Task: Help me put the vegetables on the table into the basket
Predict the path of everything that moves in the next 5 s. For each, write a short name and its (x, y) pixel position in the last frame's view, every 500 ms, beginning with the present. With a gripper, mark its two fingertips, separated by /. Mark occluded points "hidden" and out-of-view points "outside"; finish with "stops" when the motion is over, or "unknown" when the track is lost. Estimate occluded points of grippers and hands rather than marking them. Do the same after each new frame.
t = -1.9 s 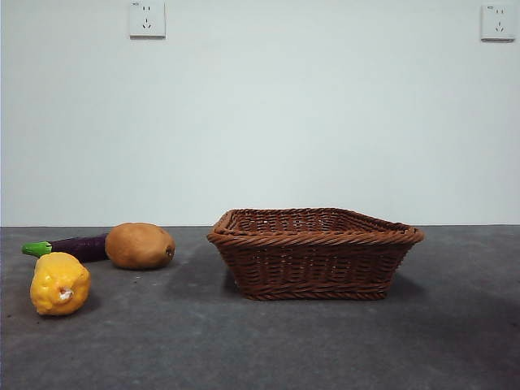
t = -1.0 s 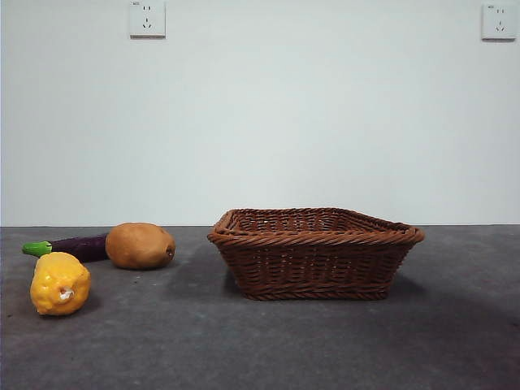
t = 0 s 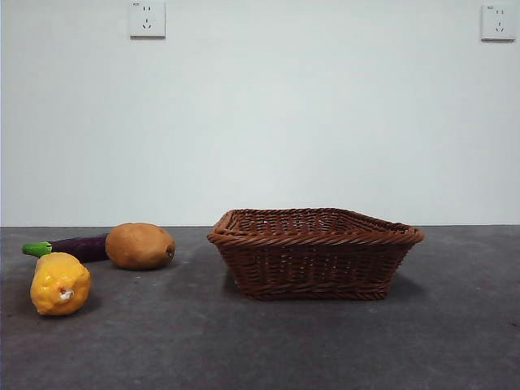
brown wicker basket: (315, 253) (315, 253) (315, 253) (315, 253) (315, 253) (315, 253) (314, 253) (348, 136) (367, 61) (367, 43) (366, 42)
left gripper: outside outside outside outside outside outside outside (0, 114)/(38, 82) (10, 215)/(91, 182) (8, 281)/(109, 252) (29, 284)/(103, 267)
right gripper: outside outside outside (408, 41)/(469, 92) (357, 139)/(417, 172) (334, 224)/(389, 236) (353, 231)/(364, 232) (373, 102)/(384, 100) outside outside outside

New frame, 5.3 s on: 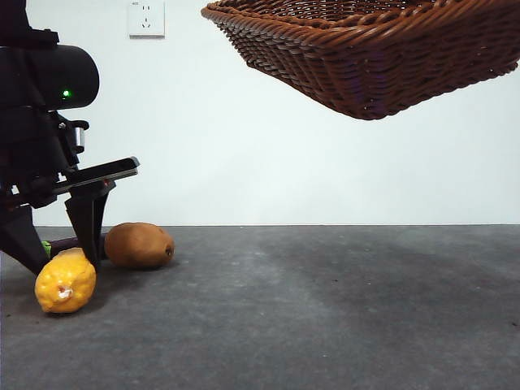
brown wicker basket: (366, 42) (380, 76) (361, 174) (340, 212) (339, 213) (356, 210) (386, 204) (389, 207) (382, 204) (388, 208) (356, 226)
yellow corn cob: (66, 280) (57, 178) (174, 67) (283, 117) (326, 183) (358, 211) (391, 211) (406, 217) (409, 217) (416, 219) (362, 231)
brown potato: (140, 246) (140, 246) (140, 246) (140, 246) (140, 246) (140, 246) (140, 246) (140, 246) (140, 246) (153, 221) (217, 124)
left gripper: (47, 278)/(97, 271) (43, 169)/(93, 169) (151, 64)/(212, 53) (264, 112)/(324, 104) (297, 146)/(364, 126) (227, 108)/(304, 74) (96, 105)/(171, 83) (97, 223)/(174, 201) (103, 257)/(173, 234) (126, 233)/(179, 217) (190, 136)/(243, 114)
right gripper: outside outside (374, 120)/(388, 116) (355, 146)/(370, 142) (352, 145)/(367, 141) (366, 147)/(380, 143) (397, 148)/(410, 145) (398, 148)/(411, 145) (392, 145)/(405, 142) (395, 148)/(408, 144) (366, 167)/(379, 164)

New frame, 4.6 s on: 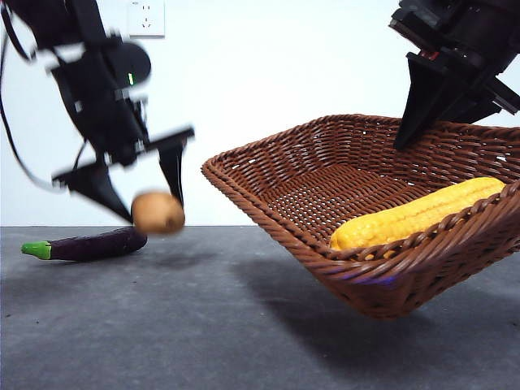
brown wicker basket: (390, 210) (346, 231) (324, 240) (319, 240) (321, 243) (321, 244) (318, 242) (317, 241) (316, 240) (305, 233) (288, 235)
yellow corn cob: (418, 220) (345, 234) (313, 234) (306, 236) (310, 239) (313, 240) (311, 240) (311, 240) (308, 237) (290, 223) (266, 223)
brown potato: (158, 214) (234, 98) (302, 149) (323, 194) (328, 199) (329, 199) (326, 198) (326, 197) (324, 196) (316, 180) (298, 175)
purple eggplant: (85, 246) (85, 246) (85, 246) (85, 246) (85, 246) (85, 246) (85, 246) (78, 217) hidden (187, 100) (180, 153)
left gripper: (133, 224)/(181, 210) (207, 110)/(261, 86) (275, 157)/(332, 144) (268, 161)/(316, 122) (153, 155)/(194, 136) (90, 197)/(126, 200) (93, 241)/(122, 250) (83, 218)/(105, 228) outside (199, 110)/(227, 119) (196, 164)/(216, 173)
right gripper: (396, 149)/(409, 145) (357, 172)/(370, 170) (339, 176)/(353, 174) (334, 175)/(347, 173) (334, 177)/(348, 175) (334, 177)/(348, 175) (331, 175)/(345, 173) (331, 175)/(344, 172) (330, 174)/(344, 172) (322, 168)/(336, 166) (308, 165)/(322, 164)

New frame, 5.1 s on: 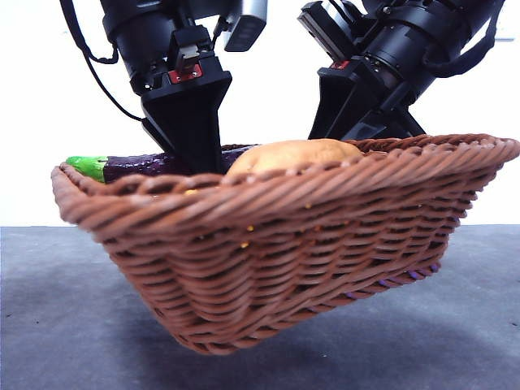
brown wicker basket: (284, 236) (295, 235) (318, 221) (402, 212) (433, 264) (428, 264) (422, 265) stops
yellow corn cob: (262, 223) (272, 226) (272, 221) hidden hidden hidden hidden hidden hidden hidden hidden
brown potato: (294, 175) (298, 180) (319, 178) (405, 183) (450, 240) (446, 240) (438, 240) stops
purple eggplant: (179, 167) (194, 171) (234, 168) (340, 175) (380, 227) (376, 226) (370, 223) stops
left gripper: (195, 179)/(213, 187) (199, 113)/(218, 97) outside outside outside outside outside outside outside outside outside
right gripper: (305, 165)/(318, 163) (312, 168)/(326, 167) (339, 164)/(352, 163) (430, 176)/(441, 176) (470, 232)/(484, 233) (463, 214)/(500, 225) (459, 144)/(509, 170) outside outside outside outside

